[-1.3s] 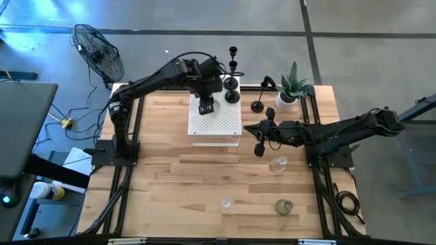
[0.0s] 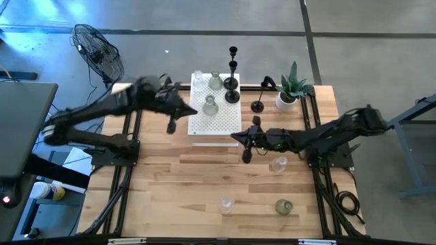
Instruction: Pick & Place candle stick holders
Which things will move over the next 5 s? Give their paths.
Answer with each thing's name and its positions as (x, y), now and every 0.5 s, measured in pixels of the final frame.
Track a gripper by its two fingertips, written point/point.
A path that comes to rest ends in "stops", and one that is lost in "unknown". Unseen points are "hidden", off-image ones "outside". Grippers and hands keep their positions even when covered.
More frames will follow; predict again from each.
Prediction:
green glass candlestick holder: (211, 105) (210, 106) (210, 107) (210, 106) (214, 101) (215, 99) (215, 99) (215, 97) stops
robot's left gripper: (197, 111)/(197, 111) (181, 118)/(181, 119) stops
robot's right gripper: (231, 135)/(231, 134) (209, 118)/(216, 111) (206, 108)/(216, 99) (207, 103)/(213, 97) (212, 96)/(217, 93) (212, 100)/(220, 93) (210, 114)/(211, 112) (215, 102)/(215, 102) (216, 99)/(216, 99) stops

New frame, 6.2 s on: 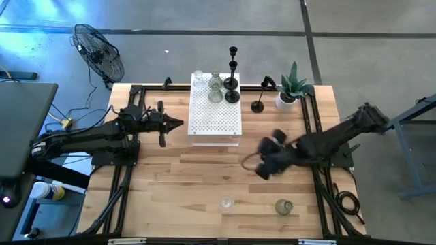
clear glass candlestick holder: hidden (279, 165) (278, 165) (258, 159) (233, 150) hidden hidden hidden (208, 117) stops
robot's left gripper: (183, 122)/(183, 122) (185, 121)/(185, 122) (185, 121)/(185, 122) (185, 120)/(185, 121) (185, 120)/(185, 121) (185, 120)/(185, 121) (184, 120)/(185, 121) (184, 119)/(185, 120) (185, 120)/(185, 121) (198, 115)/(199, 119) (205, 110)/(208, 122)
robot's right gripper: (257, 152)/(257, 152) (281, 167)/(286, 163) (280, 167)/(290, 160) (275, 162)/(279, 158) (242, 163)/(245, 156) (208, 135)/(209, 128) (202, 116)/(204, 109) (202, 117)/(203, 108) (210, 116)/(211, 106) (228, 130)/(229, 127) (236, 127)/(237, 127)

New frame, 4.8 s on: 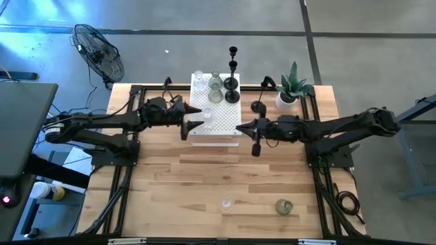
clear glass candlestick holder: (208, 117) (208, 117) (207, 115) (202, 104) (199, 95) (200, 97) (200, 97) (199, 96) stops
robot's left gripper: (202, 111)/(204, 121) (209, 107)/(212, 119) (211, 108)/(212, 115) (203, 94)/(206, 101) (200, 86)/(203, 92) (200, 85)/(204, 90) (199, 84)/(203, 90) (200, 85)/(204, 91) (199, 83)/(203, 89) (194, 79)/(200, 88) (188, 116)/(188, 119)
robot's right gripper: (236, 127)/(236, 127) (236, 127)/(236, 127) (236, 127)/(236, 127) (236, 127)/(236, 127) (236, 127)/(236, 127) (236, 127)/(236, 127) (236, 127)/(236, 127) (236, 127)/(236, 127) (236, 127)/(236, 127) (236, 127)/(236, 127) (238, 138)/(238, 138)

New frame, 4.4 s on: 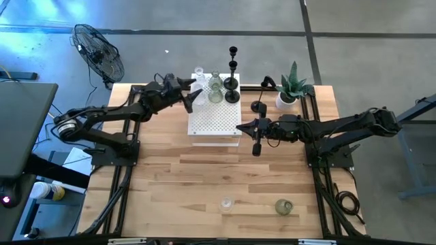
clear glass candlestick holder: (227, 205) (227, 205) (227, 205) (227, 205) (227, 205) (226, 206) (208, 161) (201, 118) (201, 110) stops
robot's left gripper: (196, 80)/(202, 89) (189, 107)/(189, 113) (187, 130)/(187, 131) stops
robot's right gripper: (236, 127)/(236, 127) (237, 133)/(237, 133) (239, 166)/(239, 165) (231, 207)/(230, 193) (225, 211)/(223, 195) (223, 211)/(222, 203) (204, 160)/(206, 152) (201, 111)/(205, 105) (197, 108)/(201, 102) (195, 110)/(198, 103) (194, 110)/(198, 101)

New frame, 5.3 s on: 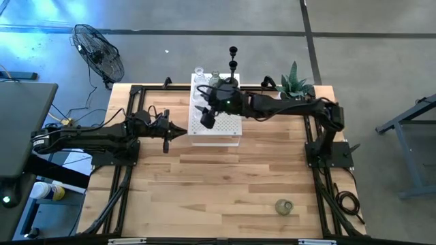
robot's right gripper: (196, 106)/(201, 96) (209, 117)/(210, 117) (208, 115)/(208, 115) (205, 115)/(205, 115) (216, 139)/(216, 139) (236, 186)/(236, 186) (262, 197)/(262, 195) (285, 207)/(291, 198) (284, 210)/(293, 199) (281, 208)/(289, 196) (281, 206)/(285, 200)

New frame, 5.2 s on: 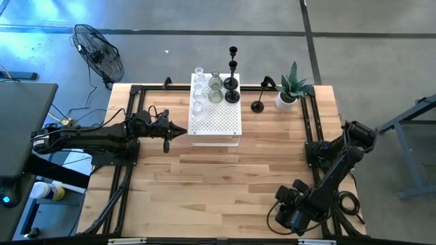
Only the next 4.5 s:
robot's right gripper: (280, 205)/(283, 200) (267, 200)/(269, 194) (255, 187)/(256, 185) (257, 189)/(257, 188) (275, 205)/(275, 205) (293, 209)/(293, 209) (288, 205)/(288, 205) (286, 207)/(287, 205) (284, 213)/(287, 208) (284, 213)/(287, 208)

